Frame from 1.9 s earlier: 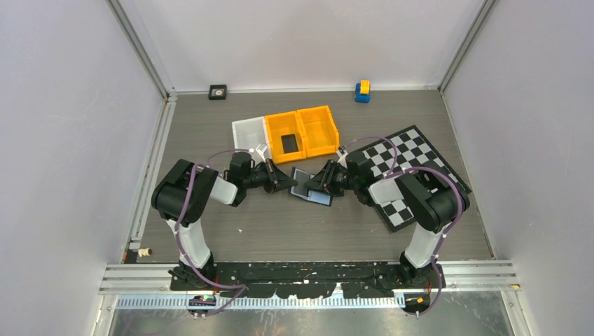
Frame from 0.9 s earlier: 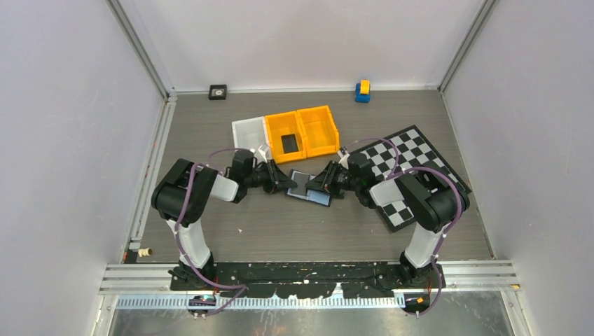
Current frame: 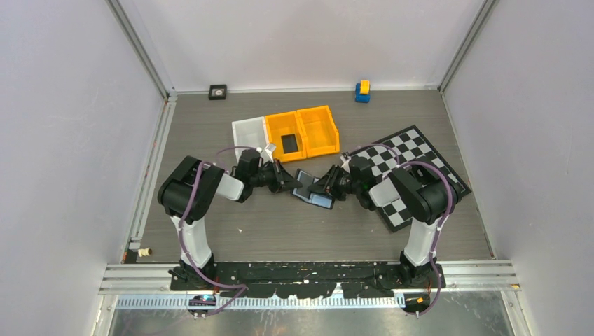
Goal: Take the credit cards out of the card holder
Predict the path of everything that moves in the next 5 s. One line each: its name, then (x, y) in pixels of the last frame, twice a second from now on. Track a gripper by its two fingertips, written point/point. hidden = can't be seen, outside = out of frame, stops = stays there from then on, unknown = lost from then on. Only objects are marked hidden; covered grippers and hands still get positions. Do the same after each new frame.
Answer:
robot's right gripper: (308, 188)/(310, 190) (310, 186)/(312, 188) (311, 183)/(314, 186) (314, 174)/(317, 177) (314, 177)/(316, 180) (306, 180)/(309, 183) stops

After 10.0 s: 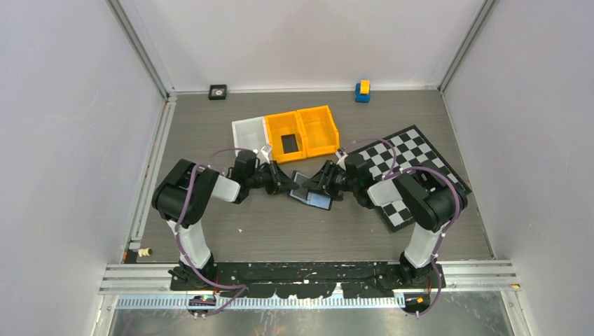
black card holder with blue sleeves: (311, 190) (310, 191) (311, 191) (311, 189) (310, 189) (310, 187) (310, 185) (310, 184) (309, 182) (308, 179) (307, 176)
plain dark credit card: (302, 187) (301, 189) (302, 189) (303, 188) (303, 186) (303, 184) (303, 182) (303, 181) (304, 179) (305, 176) (306, 174)
robot's left gripper: (298, 187)/(299, 186) (297, 192)/(299, 190) (296, 190)/(300, 188) (297, 186)/(298, 185) (296, 184)/(296, 184) (295, 182)/(295, 182) (295, 180)/(296, 179) (295, 179)/(295, 179) (294, 175)/(295, 174) stops
robot's right gripper: (303, 185)/(308, 189) (302, 183)/(308, 186) (307, 187)/(312, 190) (305, 187)/(309, 190) (303, 183)/(309, 188) (305, 180)/(310, 185) (308, 175)/(312, 180) (308, 175)/(312, 180) (306, 175)/(307, 177) (309, 173)/(309, 173) (314, 173)/(314, 173)

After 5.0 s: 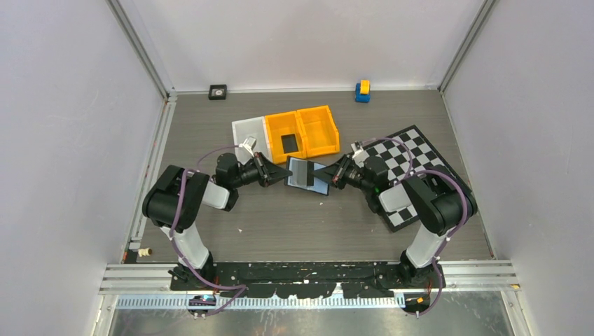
black card holder with blue sleeves: (307, 176) (303, 176) (300, 179) (293, 184) (290, 189) (288, 194) (288, 195) (286, 197) (286, 201) (288, 197) (293, 195)
plain dark credit card: (306, 174) (310, 172) (311, 174) (310, 171) (300, 154) (290, 139) (289, 142) stops
robot's left gripper: (291, 172)/(291, 172) (287, 173)/(287, 173) (284, 175)/(284, 175) (277, 180)/(277, 180) (272, 190)/(273, 190) (271, 191)/(272, 191) (271, 193)/(272, 193) (270, 194)/(270, 194) (270, 200)/(271, 200) (272, 198)/(272, 198) (277, 195)/(278, 195)
robot's right gripper: (313, 173)/(313, 173) (318, 170)/(318, 170) (319, 172)/(319, 172) (317, 169)/(317, 169) (305, 138)/(305, 138) (294, 136)/(294, 136) (288, 131)/(291, 132) (297, 142)/(306, 144) (315, 158)/(333, 164) (318, 168)/(340, 171) (300, 175)/(318, 176)

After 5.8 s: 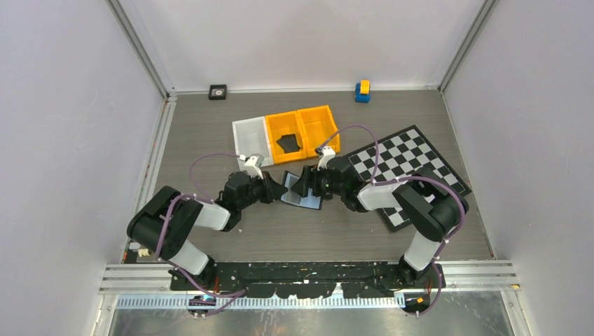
robot's left gripper: (285, 188)/(287, 188) (287, 187)/(289, 187) (287, 186)/(288, 186) (284, 186)/(285, 186) (285, 190)/(286, 190) (291, 193)/(292, 193) (294, 194)/(295, 194) (296, 194)/(296, 194) (295, 192)/(295, 192) (285, 189)/(286, 189) (283, 193)/(285, 193)
robot's right gripper: (293, 187)/(307, 184) (298, 183)/(311, 180) (302, 182)/(315, 178) (300, 188)/(310, 185) (301, 186)/(303, 186) (303, 190)/(304, 190) (303, 190)/(303, 190) (302, 191)/(302, 191) (304, 190)/(305, 190) (317, 186)/(324, 186) (308, 194)/(317, 194)

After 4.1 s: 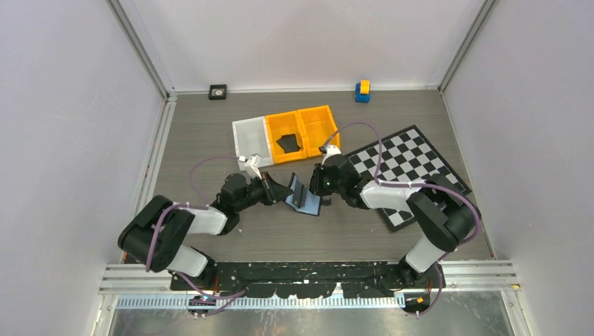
black card holder with blue sleeves: (303, 196) (300, 196) (297, 196) (294, 195) (294, 194) (294, 192) (295, 190) (293, 187) (286, 186) (282, 188) (279, 190)
dark credit card with chip: (298, 194) (294, 195) (289, 194) (285, 193) (286, 192) (286, 190) (287, 188) (290, 186) (295, 186) (297, 174) (298, 158)
robot's left gripper: (291, 190)/(292, 190) (284, 190)/(285, 190) (282, 196)/(287, 196) (287, 192)/(288, 192) (289, 192)/(290, 191) (289, 189)/(290, 188) (291, 188)/(292, 187) (287, 184)/(288, 182) (281, 182)/(281, 181) (274, 179)/(274, 179) (271, 186)/(271, 186)
robot's right gripper: (307, 187)/(309, 187) (316, 186)/(325, 186) (306, 192)/(312, 192) (307, 192)/(313, 192) (295, 192)/(303, 192) (290, 185)/(293, 187) (293, 183)/(293, 183) (298, 179)/(298, 179) (300, 179)/(300, 179) (307, 179)/(307, 179) (304, 153)/(304, 153)

